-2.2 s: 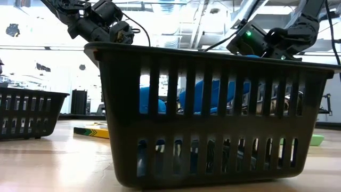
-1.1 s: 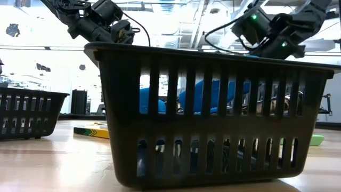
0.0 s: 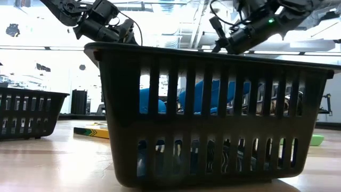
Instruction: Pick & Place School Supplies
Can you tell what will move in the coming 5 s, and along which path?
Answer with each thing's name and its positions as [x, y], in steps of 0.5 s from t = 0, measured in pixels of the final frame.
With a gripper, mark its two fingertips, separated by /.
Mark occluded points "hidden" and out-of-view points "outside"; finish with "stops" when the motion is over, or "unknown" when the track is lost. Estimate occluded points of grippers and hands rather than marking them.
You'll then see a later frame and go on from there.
left gripper: [130, 68]/[140, 60] [130, 68]/[140, 59] [130, 68]/[140, 59] [130, 68]/[140, 59] [125, 72]/[137, 64] [115, 84]/[133, 75] [96, 90]/[116, 81] [77, 111]/[91, 105] [73, 124]/[85, 117] [78, 125]/[89, 118] [84, 126]/[94, 118]
right gripper: [197, 65]/[201, 68] [166, 65]/[170, 69] [156, 57]/[163, 68] [147, 50]/[156, 67] [170, 7]/[175, 21] outside outside outside outside outside outside

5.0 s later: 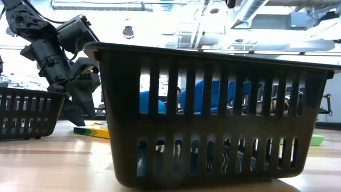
black slotted basket with blue items: [213, 115] [213, 115] [213, 115] [215, 113] [222, 110] stops
thin yellow supply pack: [104, 126] [107, 126] [111, 124] [115, 118] hidden hidden hidden hidden [169, 93] hidden hidden
left gripper: [84, 126]/[94, 118] [91, 126]/[100, 120] [98, 124]/[106, 121] [105, 114]/[110, 110] [113, 92]/[116, 87] [116, 67]/[118, 62] [136, 57]/[137, 53] [149, 65]/[150, 62] [152, 81]/[155, 78] [147, 85]/[157, 75] [137, 65]/[146, 52]

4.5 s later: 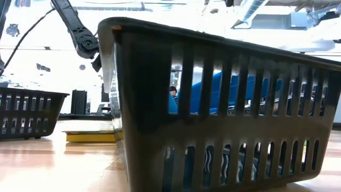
yellow and green flat box: [95, 136] [95, 136] [95, 136] [95, 136] [95, 136] [95, 136] [96, 135] [100, 133] [101, 131] [97, 135] [100, 134]
left gripper: [147, 85]/[157, 75] [137, 65]/[146, 52] [127, 45]/[135, 30] [115, 51]/[125, 39] [103, 71]/[116, 65] [91, 87]/[103, 87] [83, 103]/[94, 107] [85, 124]/[98, 124] [85, 141]/[99, 137] [75, 138]/[89, 132] [85, 132]/[92, 129]

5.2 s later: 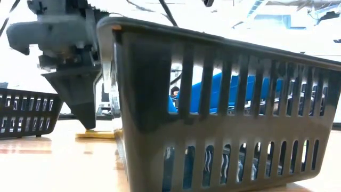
black slotted basket: [29, 113] [29, 113] [29, 113] [29, 113] [29, 113] [25, 113] [21, 112] [18, 112] hidden hidden hidden
left gripper: [89, 130]/[94, 127] [112, 89]/[117, 85] [133, 51]/[137, 43] [147, 30]/[154, 10] [157, 35]/[166, 16] [142, 49]/[149, 33] [127, 63]/[131, 49] [112, 77]/[115, 67] [97, 96]/[103, 85] [81, 115]/[92, 103] [78, 120]/[90, 108]

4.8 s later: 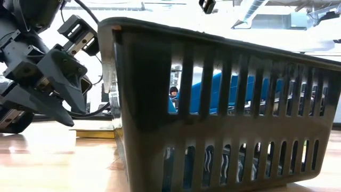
yellow and green flat box: [102, 133] [102, 133] [102, 133] [102, 133] [102, 133] [102, 133] [104, 133] [111, 133] [125, 131] hidden [166, 81]
left gripper: [72, 126]/[85, 114] [86, 111]/[97, 99] [99, 97]/[109, 84] [106, 88]/[116, 73] [80, 108]/[95, 93] [54, 128]/[74, 112] [71, 133]/[93, 116] [85, 138]/[108, 118] [102, 135]/[112, 127] [127, 102]/[131, 98] [156, 68]/[159, 64]

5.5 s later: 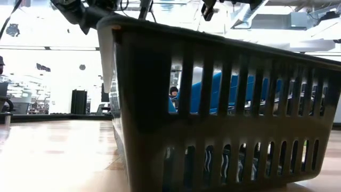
left gripper: [157, 56]/[168, 45] [145, 87]/[159, 74] [133, 118]/[151, 104] [135, 125]/[149, 115] [141, 126]/[148, 121] [158, 106]/[162, 103] [167, 75]/[171, 72] [169, 57]/[173, 54] [161, 66]/[164, 63] [157, 83]/[166, 75] [147, 61]/[160, 51]

